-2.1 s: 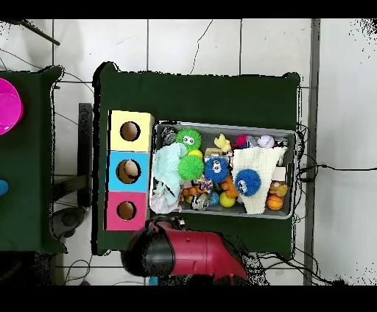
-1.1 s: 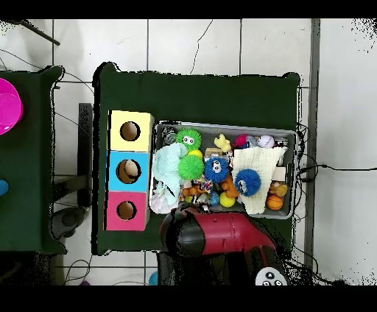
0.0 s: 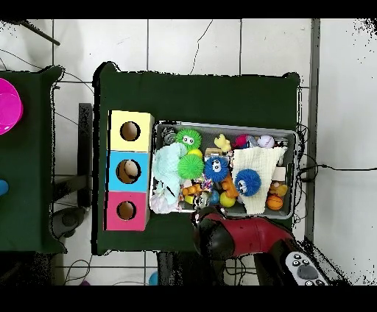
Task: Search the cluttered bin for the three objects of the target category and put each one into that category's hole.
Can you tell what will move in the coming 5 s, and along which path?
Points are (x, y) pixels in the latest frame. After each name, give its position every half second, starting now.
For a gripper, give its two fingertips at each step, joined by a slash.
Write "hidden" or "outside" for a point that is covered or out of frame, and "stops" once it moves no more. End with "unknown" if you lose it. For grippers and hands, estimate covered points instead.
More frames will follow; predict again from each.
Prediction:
gripper: (201, 209)/(212, 206) (197, 213)/(207, 209) (196, 211)/(206, 207) (200, 203)/(211, 199) (199, 201)/(211, 197) (194, 200)/(205, 196) (189, 198)/(200, 194) (195, 191)/(206, 187) (201, 186)/(212, 182) (197, 189)/(207, 184) (192, 192)/(202, 187)

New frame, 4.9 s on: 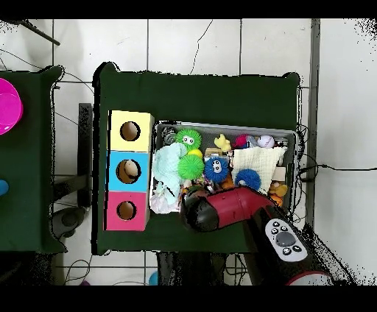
multicolored patterned cloth: (204, 182) (204, 182) (207, 182) (208, 183) (208, 183) (208, 182) (210, 180) (211, 180) (211, 180) (212, 179) (204, 177)
blue spiky ball with eyes: (216, 169) (216, 169) (217, 168) (218, 168) (218, 167) (217, 167) (219, 164) (219, 163) (220, 162) (219, 164) (219, 165)
gripper: (192, 192)/(202, 187) (196, 191)/(206, 187) (203, 189)/(213, 184) (205, 190)/(215, 185) (201, 190)/(210, 184) (203, 188)/(212, 182) (207, 184)/(217, 179) (213, 179)/(213, 179) (214, 179)/(214, 179) (217, 189)/(217, 189) (208, 186)/(208, 186)

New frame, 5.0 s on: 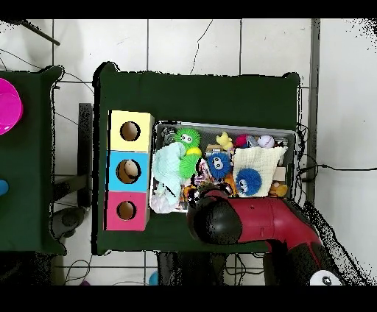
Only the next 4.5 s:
multicolored patterned cloth: (204, 177) (172, 179) (143, 182) (125, 178) (125, 161) (126, 146) (127, 145) (131, 148) (127, 144) (114, 137)
gripper: (208, 186)/(208, 186) (179, 184)/(179, 184) (140, 192)/(140, 192) (128, 188)/(128, 188) (132, 172)/(132, 172) (132, 156)/(132, 156) (133, 158)/(133, 158) (138, 161)/(138, 161) (134, 156)/(134, 156) (121, 148)/(121, 148)

